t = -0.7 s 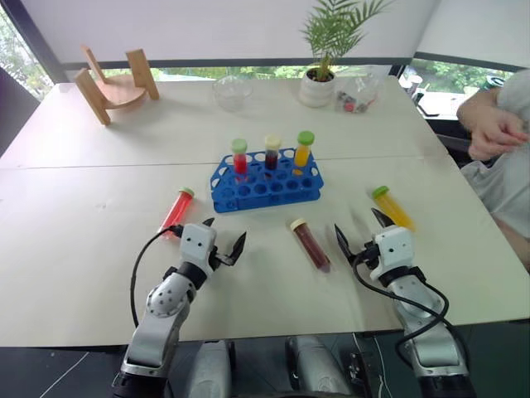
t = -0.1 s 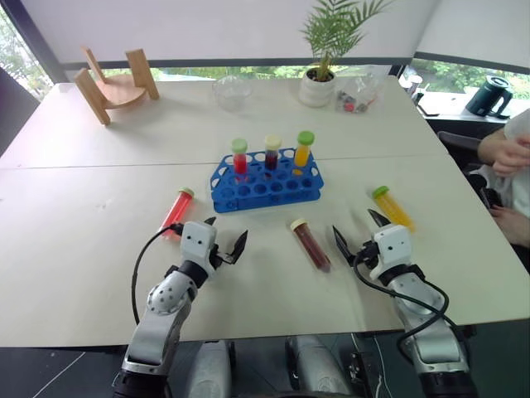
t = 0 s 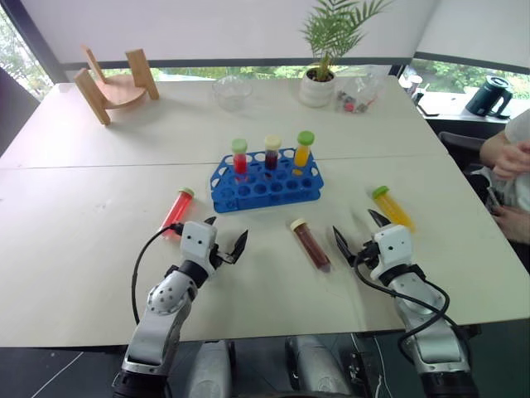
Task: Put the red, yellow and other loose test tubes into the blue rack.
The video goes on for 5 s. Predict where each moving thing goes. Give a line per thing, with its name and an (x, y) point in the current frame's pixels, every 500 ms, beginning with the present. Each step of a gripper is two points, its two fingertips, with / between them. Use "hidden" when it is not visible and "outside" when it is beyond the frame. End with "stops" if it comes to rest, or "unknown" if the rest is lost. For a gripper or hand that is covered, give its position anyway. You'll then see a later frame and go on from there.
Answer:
yellow test tube with green cap: (394, 210) (394, 208) (394, 207) (391, 202) (358, 177) (311, 154) (307, 162) (302, 171) stops
brown test tube with cream cap: (311, 245) (310, 246) (309, 246) (308, 246) (308, 245) (308, 244) (306, 244) (304, 244) (304, 243) (302, 243) (300, 236)
red test tube with green cap: (176, 214) (173, 215) (170, 216) (169, 216) stops
left gripper: (216, 217)/(248, 230) (218, 214)/(240, 238) (220, 211)/(232, 247) (219, 205)/(229, 245) (221, 200)/(234, 238) (225, 198)/(241, 234) (229, 202)/(245, 238) (232, 206)/(248, 242) (235, 206)/(251, 242) (241, 203)/(255, 239) (244, 203)/(258, 238)
right gripper: (368, 208)/(333, 226) (377, 188)/(350, 216) (387, 167)/(367, 206) (386, 157)/(371, 200) (359, 143)/(343, 169) (321, 137)/(300, 141) (316, 142)/(293, 150) (312, 148)/(285, 160) (320, 190)/(300, 214) (306, 214)/(298, 246) (294, 217)/(287, 243)

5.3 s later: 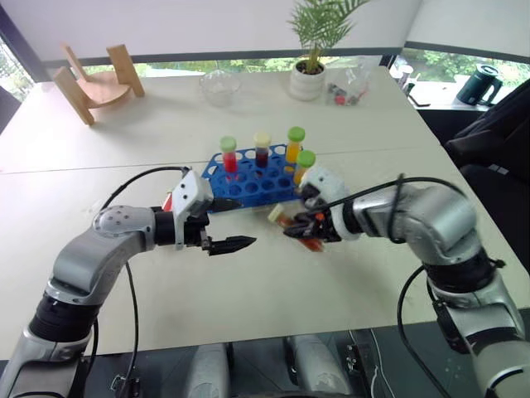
brown test tube with cream cap: (296, 229) (271, 164) (267, 163) (267, 167) (267, 177) (268, 177) (272, 177) (275, 176) stops
red test tube with green cap: (166, 216) (164, 216) (164, 216) (164, 216) (164, 216) (165, 216) (167, 214) (175, 201) (229, 163) (243, 163) (244, 171)
left gripper: (243, 204)/(257, 239) (229, 201)/(244, 234) (224, 203)/(241, 236) (224, 201)/(242, 235) (214, 196)/(233, 228) (175, 179)/(197, 201) (177, 195)/(190, 205) (186, 188)/(193, 194) (228, 143)/(243, 151) (237, 145)/(255, 151) (237, 152)/(257, 162)
right gripper: (294, 217)/(283, 232) (277, 150)/(258, 158) (272, 152)/(254, 157) (274, 155)/(252, 162) (280, 170)/(253, 191) (282, 193)/(276, 239) (281, 189)/(278, 240) (285, 185)/(279, 235) (290, 175)/(279, 222) (293, 172)/(280, 218) (293, 170)/(280, 216)

